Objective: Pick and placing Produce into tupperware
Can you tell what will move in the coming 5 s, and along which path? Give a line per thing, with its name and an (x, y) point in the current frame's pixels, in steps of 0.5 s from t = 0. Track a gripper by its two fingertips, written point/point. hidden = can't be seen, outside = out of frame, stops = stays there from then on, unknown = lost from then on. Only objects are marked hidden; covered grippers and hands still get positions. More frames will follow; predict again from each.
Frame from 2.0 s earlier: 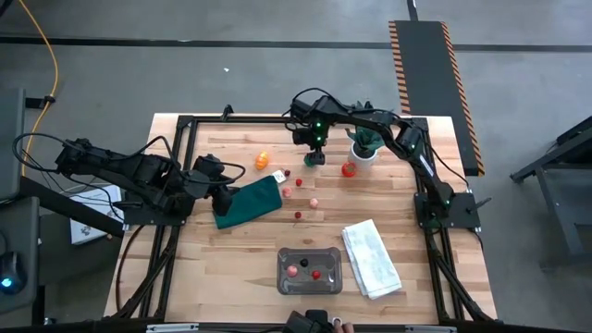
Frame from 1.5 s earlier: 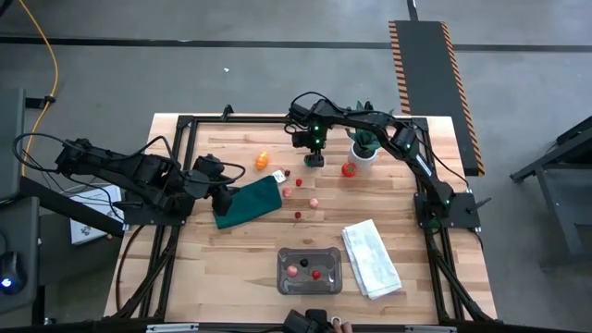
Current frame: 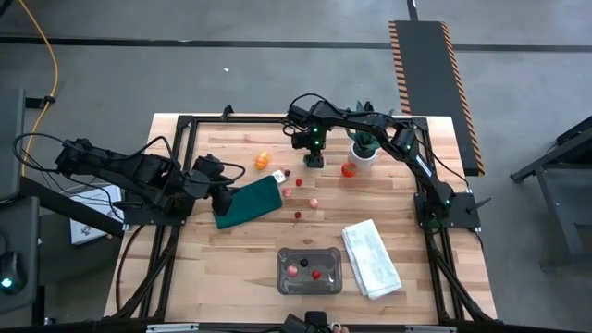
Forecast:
green toy vegetable: (310, 160) (311, 159) (302, 153) (297, 147) (291, 145) (287, 153) (285, 157) (289, 158) (307, 161) (328, 175) (332, 203)
robot's right gripper: (312, 166)/(312, 156) (313, 167)/(314, 157) (305, 160)/(306, 150) (294, 146)/(296, 136) (295, 152)/(297, 142) (291, 161)/(292, 151) (290, 165)/(291, 154) (292, 167)/(293, 155) (312, 169)/(312, 156) (338, 183)/(335, 168) (347, 214)/(342, 197)

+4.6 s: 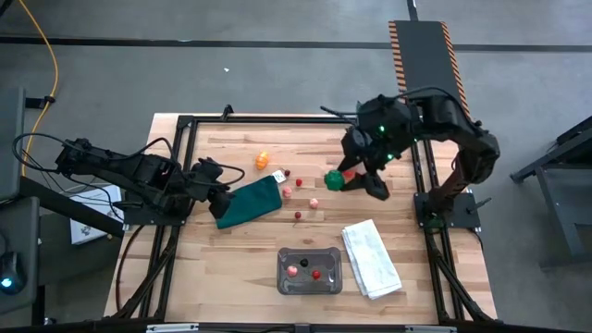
green toy vegetable: (334, 179) (332, 212) (321, 235) (311, 246) (308, 259) (304, 260) (305, 262) (312, 263) (315, 263) stops
robot's left gripper: (231, 189)/(236, 195) (232, 189)/(237, 195) (231, 193)/(236, 199) (230, 198)/(234, 205) (230, 200)/(234, 206) stops
robot's right gripper: (342, 190)/(338, 175) (346, 221)/(340, 205) (330, 245)/(325, 228) (317, 255)/(315, 240) (316, 269)/(314, 254) (313, 268)/(313, 253) (315, 271)/(316, 256) (319, 273)/(322, 259) (319, 271)/(324, 258) (320, 274)/(326, 261) (322, 271)/(329, 259)

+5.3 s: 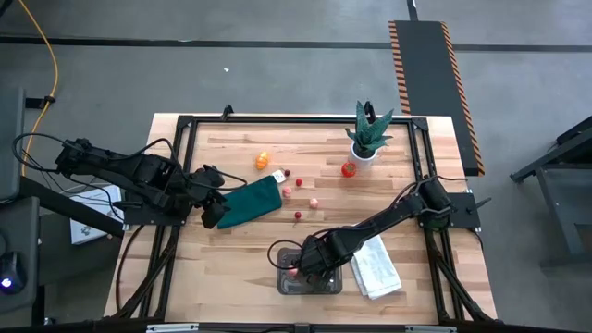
robot's left gripper: (227, 201)/(230, 209) (227, 201)/(230, 209) (227, 201)/(230, 209) (227, 201)/(230, 209) (227, 201)/(230, 209) (229, 201)/(232, 209) (243, 184)/(245, 194) (249, 177)/(251, 188) (250, 165)/(253, 175) (248, 142)/(254, 147) (241, 128)/(249, 132)
robot's right gripper: (323, 271)/(330, 259) (321, 271)/(329, 257) (319, 272)/(326, 258) (308, 267)/(315, 253) (297, 257)/(302, 242) (309, 235)/(311, 219) (332, 218)/(332, 201) (336, 205)/(334, 188) (364, 160)/(367, 145) (380, 141)/(388, 127) (381, 138)/(389, 124)

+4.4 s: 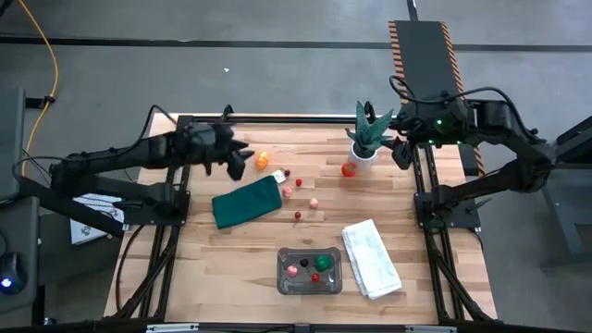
robot's left gripper: (249, 145)/(254, 152) (242, 130)/(249, 134) (243, 137)/(250, 141) (245, 143)/(253, 146) (245, 145)/(255, 149) (245, 151)/(259, 155) (253, 153)/(265, 156) (254, 152)/(267, 156) (254, 151)/(267, 153) (255, 156)/(268, 158) (256, 158)/(268, 161)

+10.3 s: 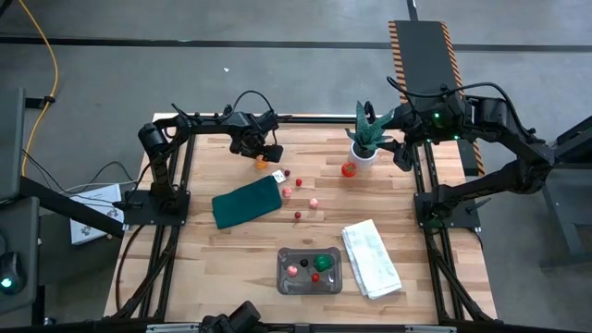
orange toy carrot: (262, 160) (262, 161) (265, 157) (272, 142) (277, 142) (284, 160) (284, 180) (278, 201) (267, 216) (273, 217) (280, 219)
robot's left gripper: (257, 158)/(267, 160) (258, 159)/(268, 161) (260, 156)/(269, 159) (270, 137)/(279, 141) (273, 139)/(281, 143) (282, 156)/(288, 160) (289, 185)/(292, 188) (284, 212)/(282, 215) (269, 215)/(265, 220) (265, 216)/(263, 228) (280, 213)/(281, 227)

